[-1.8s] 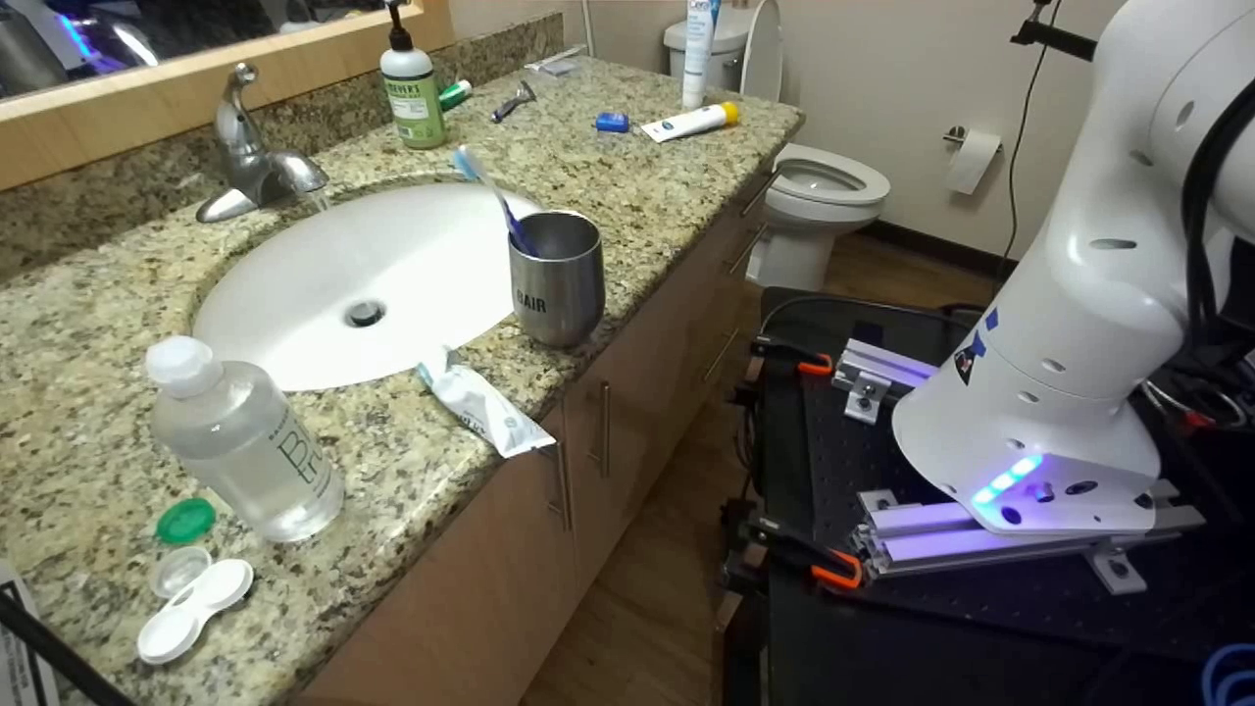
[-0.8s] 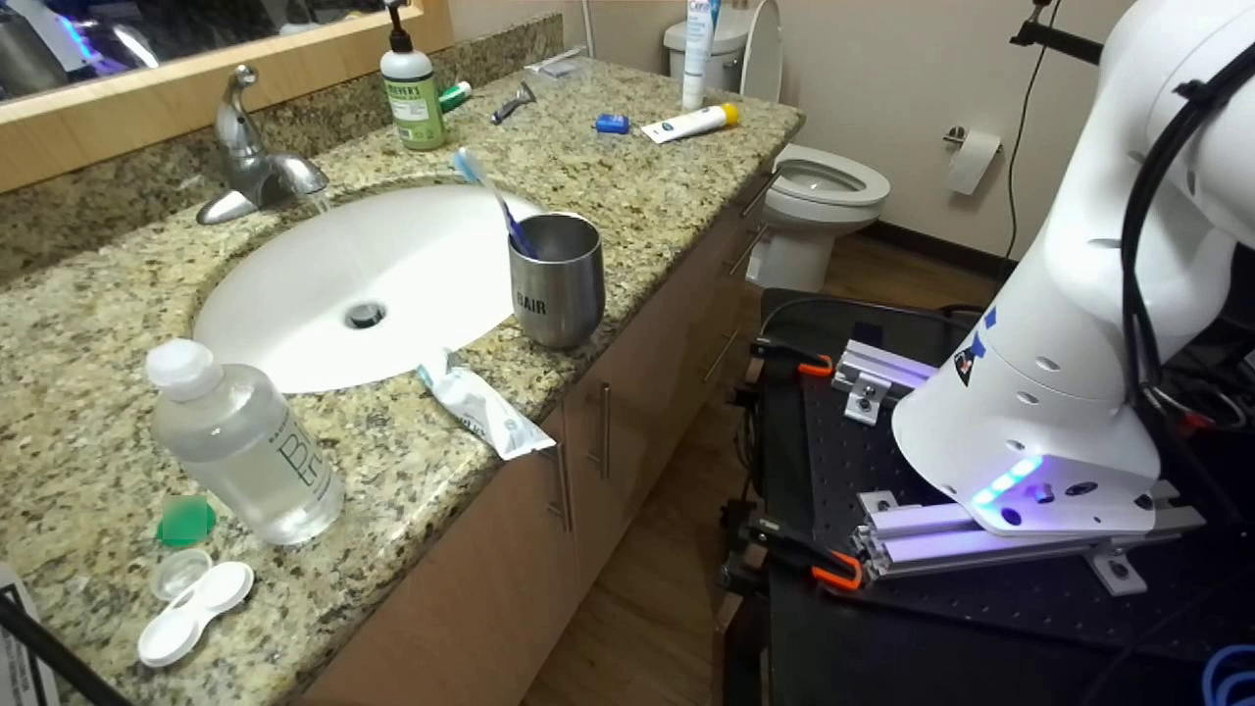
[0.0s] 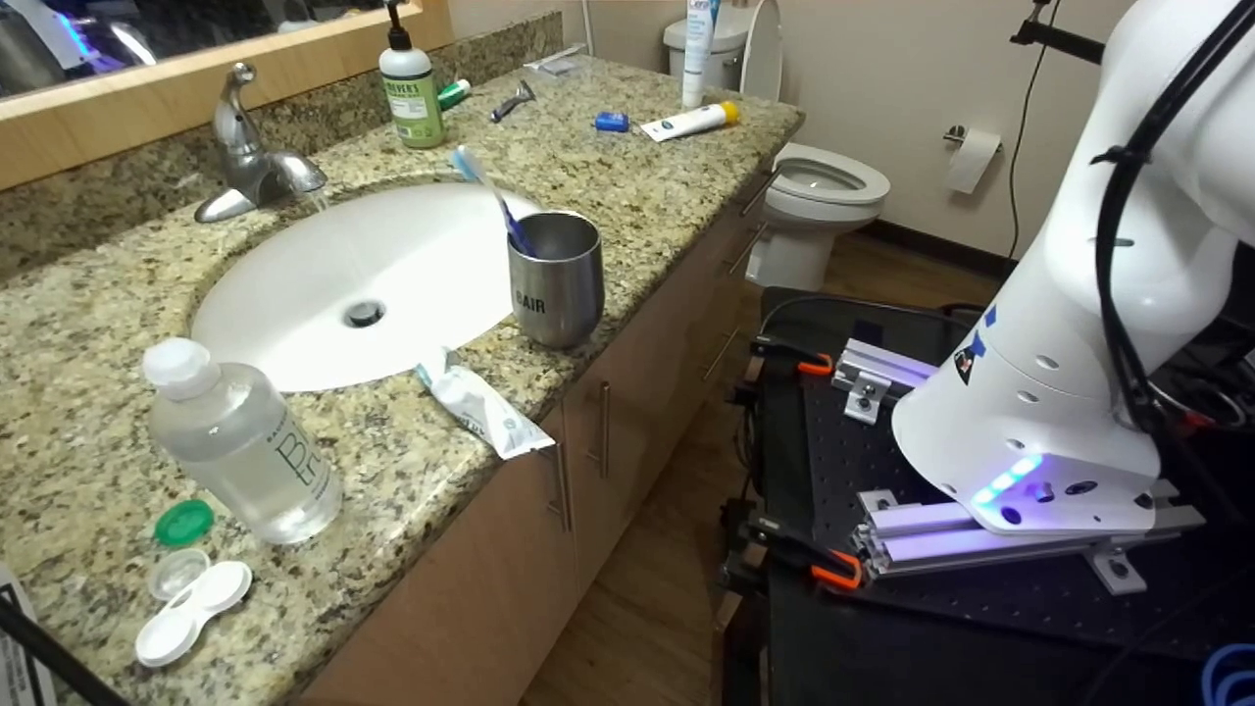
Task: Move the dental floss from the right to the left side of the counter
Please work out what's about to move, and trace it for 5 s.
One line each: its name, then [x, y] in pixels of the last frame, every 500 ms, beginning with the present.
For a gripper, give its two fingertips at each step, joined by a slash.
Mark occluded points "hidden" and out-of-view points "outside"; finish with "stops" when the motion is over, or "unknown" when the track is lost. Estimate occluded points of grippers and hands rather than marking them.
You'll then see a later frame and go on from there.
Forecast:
gripper: outside outside/[618, 14] [637, 23]/[600, 39] [644, 82]/[617, 115] [633, 83]/[608, 115] [637, 97]/[611, 129] [635, 100]/[617, 121] [630, 108]/[626, 112] [641, 82]/[625, 96] [641, 71]/[619, 94] [647, 73]/[632, 99]

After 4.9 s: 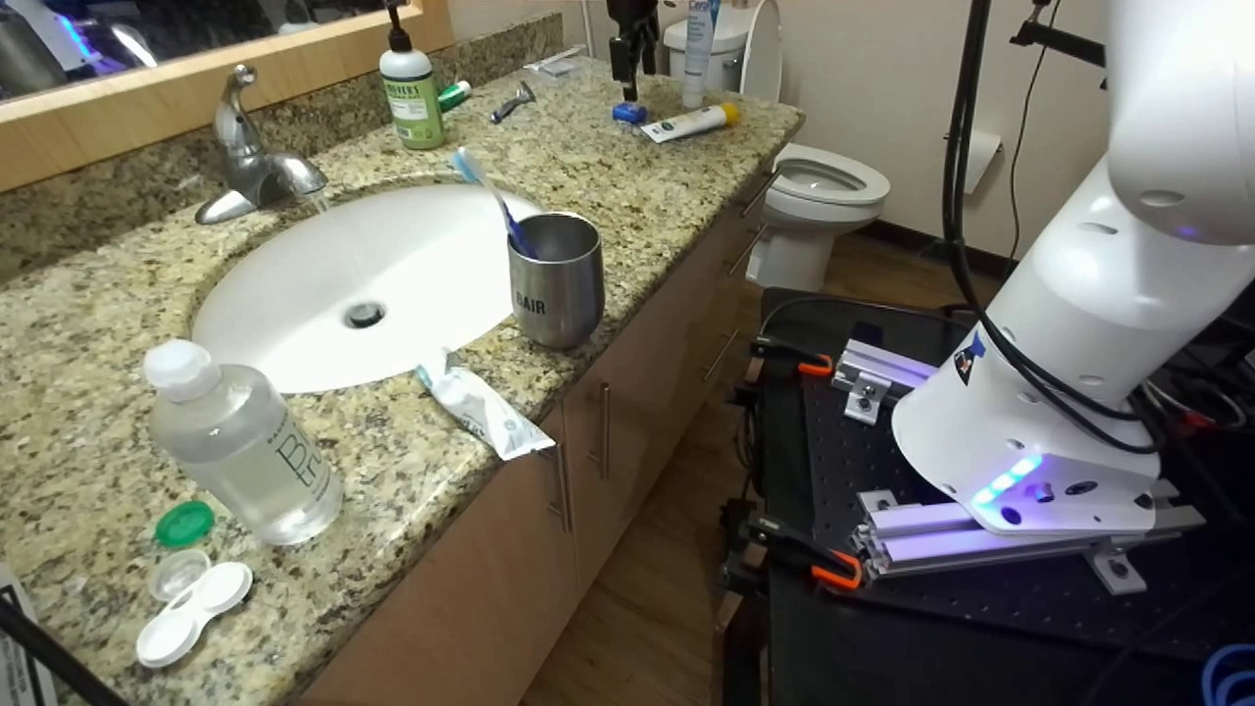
gripper: [648, 72]/[632, 98] [669, 81]/[657, 107] [678, 84]/[666, 110] [681, 80]/[674, 107] [692, 74]/[687, 102] [658, 81]/[652, 107] [542, 89]/[537, 116] [575, 128]/[558, 148] [593, 126]/[573, 145] [599, 117]/[572, 139] [636, 104]/[611, 126]

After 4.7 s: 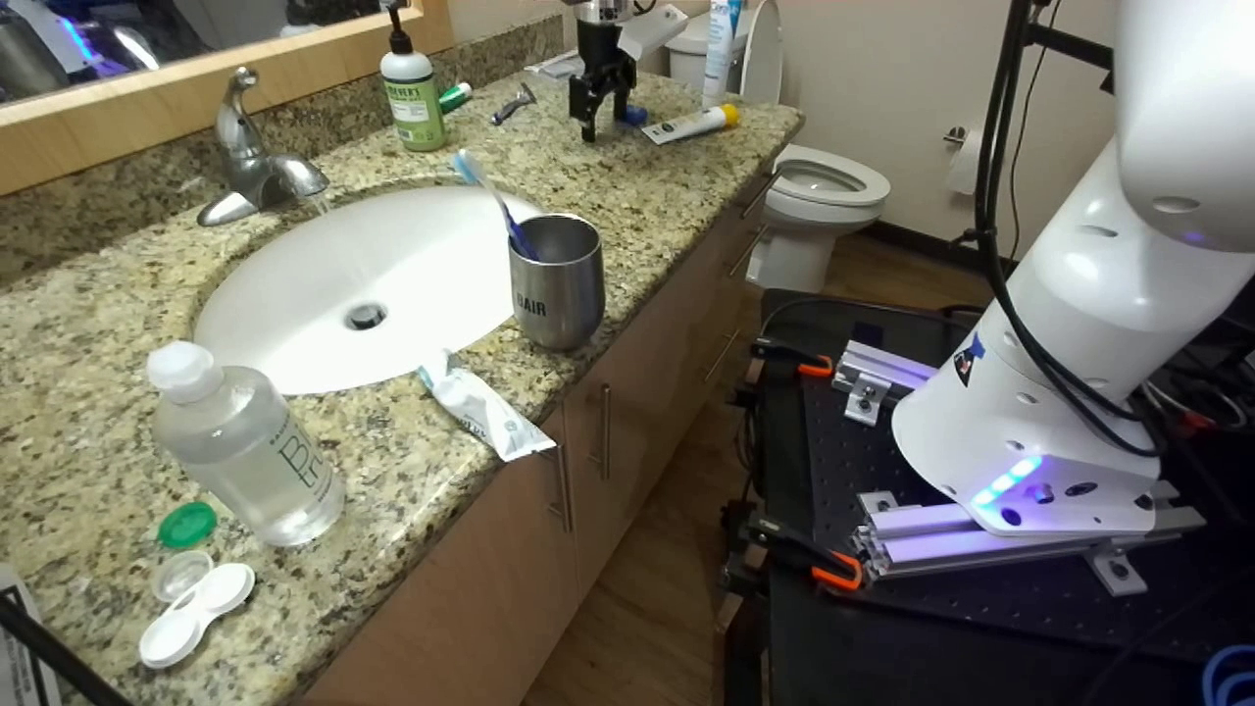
gripper: [618, 116]/[591, 137] [636, 85]/[613, 106] [634, 80]/[610, 99] [643, 95]/[613, 109] [646, 96]/[614, 109] [653, 100]/[617, 110] [660, 100]/[620, 109] [658, 107]/[617, 115] [655, 113]/[615, 121] [648, 112]/[627, 117] [645, 112]/[626, 117]

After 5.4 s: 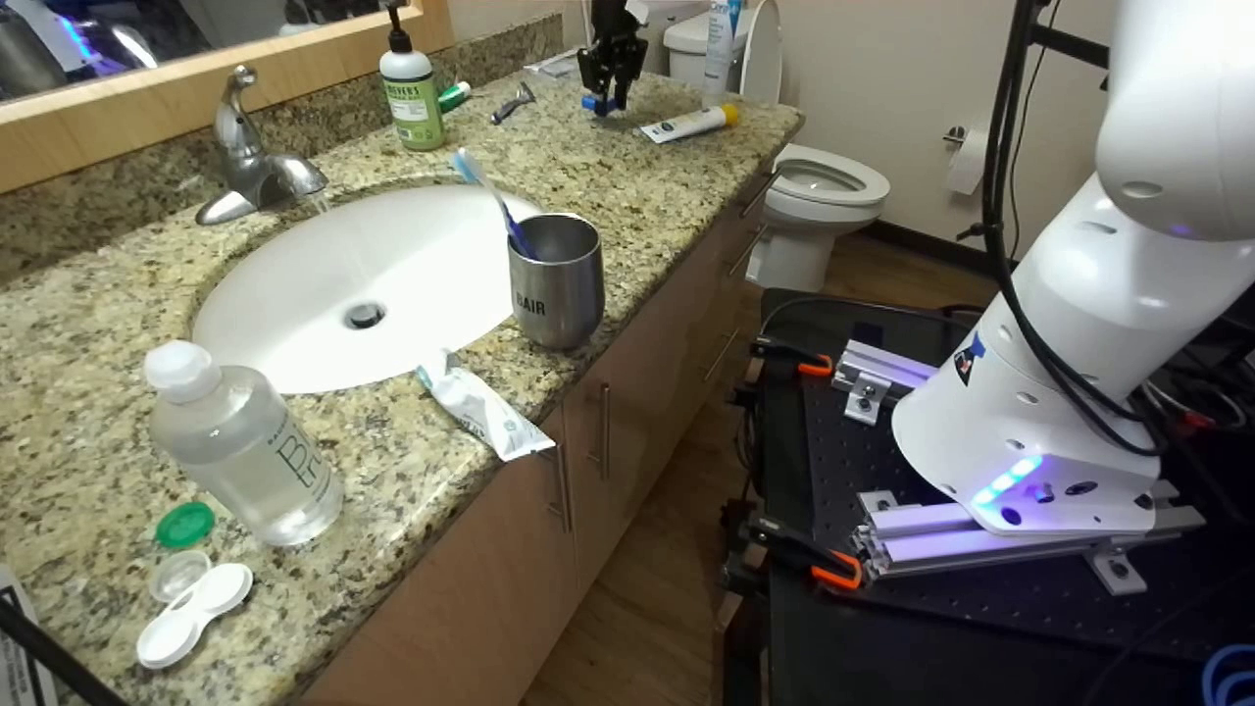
blue dental floss container: [598, 102] [567, 114] [535, 126] [492, 131] [403, 112] [314, 92] [283, 159] [251, 240] [164, 307] [122, 389] [133, 402]
gripper: [618, 107]/[603, 113] [592, 110]/[582, 121] [582, 144]/[575, 156] [509, 114]/[507, 136] [352, 18]/[360, 50] [339, 43]/[351, 72] [289, 162]/[312, 182] [285, 201]/[310, 220] [165, 284]/[197, 306] [147, 365]/[178, 380] [162, 380]/[194, 391]

